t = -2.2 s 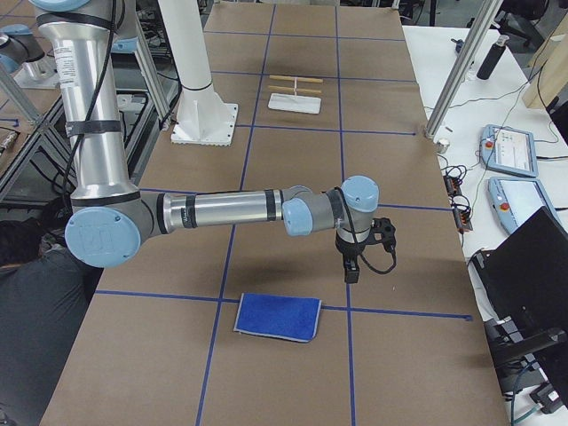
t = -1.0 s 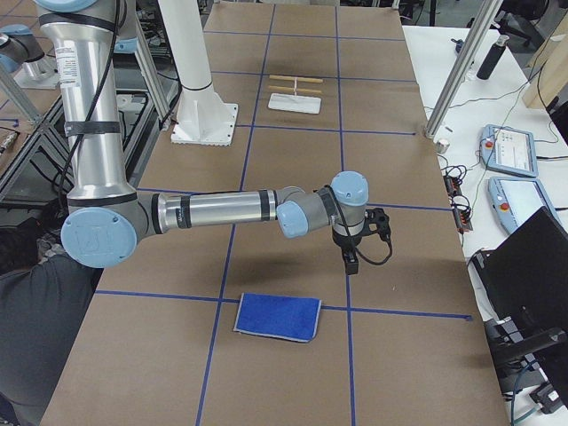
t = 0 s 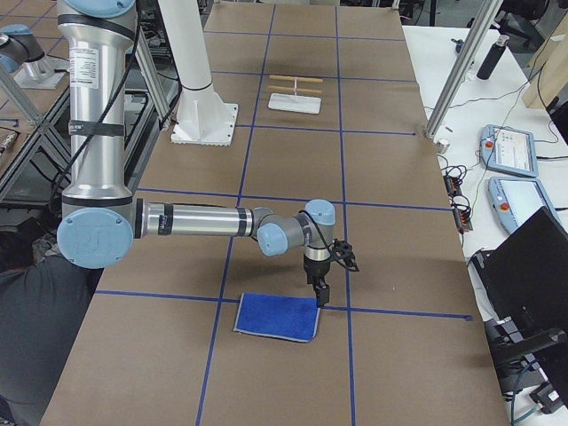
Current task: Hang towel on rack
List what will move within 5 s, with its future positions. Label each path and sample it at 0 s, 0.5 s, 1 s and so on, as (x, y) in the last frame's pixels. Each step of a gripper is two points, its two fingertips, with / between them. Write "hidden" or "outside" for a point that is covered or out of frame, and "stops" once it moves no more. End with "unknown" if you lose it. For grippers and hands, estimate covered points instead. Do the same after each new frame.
blue towel: (278, 317) (278, 317) (280, 317) (285, 313) (297, 298) (318, 266) (333, 204) (338, 148) (327, 121) (318, 111) (310, 101)
robot's left gripper: outside outside/(332, 0) outside/(332, 1) outside/(332, 2) outside/(333, 1) outside/(340, 4) (355, 14)/(353, 19) (353, 40)/(357, 41) (340, 60)/(348, 60) (330, 70)/(343, 70) (325, 75)/(340, 75)
robot's right gripper: (311, 284)/(320, 305) (309, 297)/(318, 313) (314, 307)/(314, 308) (320, 302)/(320, 303) (332, 277)/(332, 278) (350, 216)/(350, 216) (356, 163)/(356, 163) (348, 125)/(348, 125) (335, 96)/(336, 97) (323, 81)/(324, 82) (314, 75)/(315, 75)

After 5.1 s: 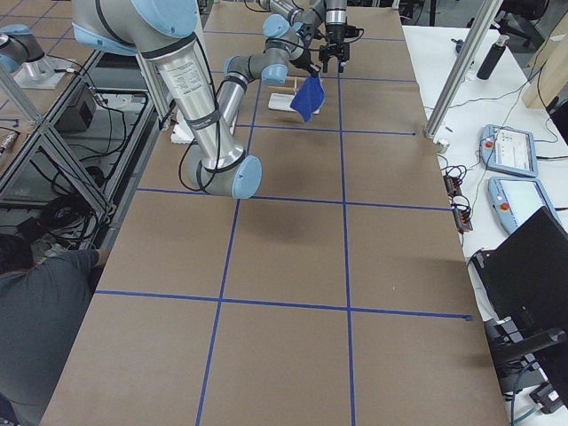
blue towel: (308, 99) (308, 98) (307, 98) (307, 98) (308, 97) (308, 97) (307, 97) (308, 98) (309, 98) (310, 99) (307, 85)
robot's left gripper: (324, 77)/(338, 77) (317, 85)/(328, 85) (317, 86)/(324, 86) (317, 84)/(328, 84) (317, 83)/(328, 84) (319, 85)/(324, 86) (321, 86)/(322, 86) (322, 85)/(322, 85) (324, 84)/(324, 84) (322, 78)/(322, 78) (315, 69)/(315, 69)
robot's right gripper: (314, 74)/(314, 74) (314, 72)/(315, 72) (314, 72)/(315, 72) (314, 74)/(315, 75) (314, 74)/(315, 74) (314, 73)/(315, 74) (314, 73)/(315, 73) (314, 72)/(314, 72) (309, 70)/(317, 77) (313, 91)/(326, 102) (336, 126)/(346, 139)

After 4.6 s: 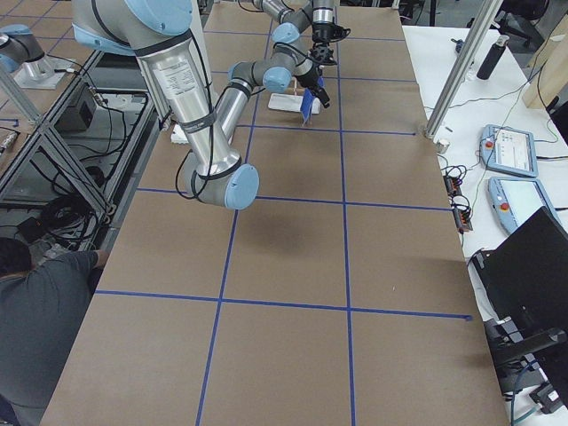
blue towel: (310, 99) (307, 83) (306, 83) (306, 86) (309, 90) stops
robot's left gripper: (321, 77)/(321, 77) (314, 69)/(314, 69) (312, 65)/(312, 65) (320, 62)/(321, 62) (322, 62)/(323, 62) (324, 59)/(336, 59) (336, 47)/(346, 48) (344, 24)/(346, 31) (337, 3)/(335, 12) outside/(326, 2) outside
robot's right gripper: (315, 94)/(327, 105) (339, 130)/(349, 144) (362, 160)/(371, 177) (371, 171)/(380, 191) (378, 204)/(390, 226) (372, 236)/(386, 261) (356, 264)/(368, 292) (338, 286)/(347, 317) stops

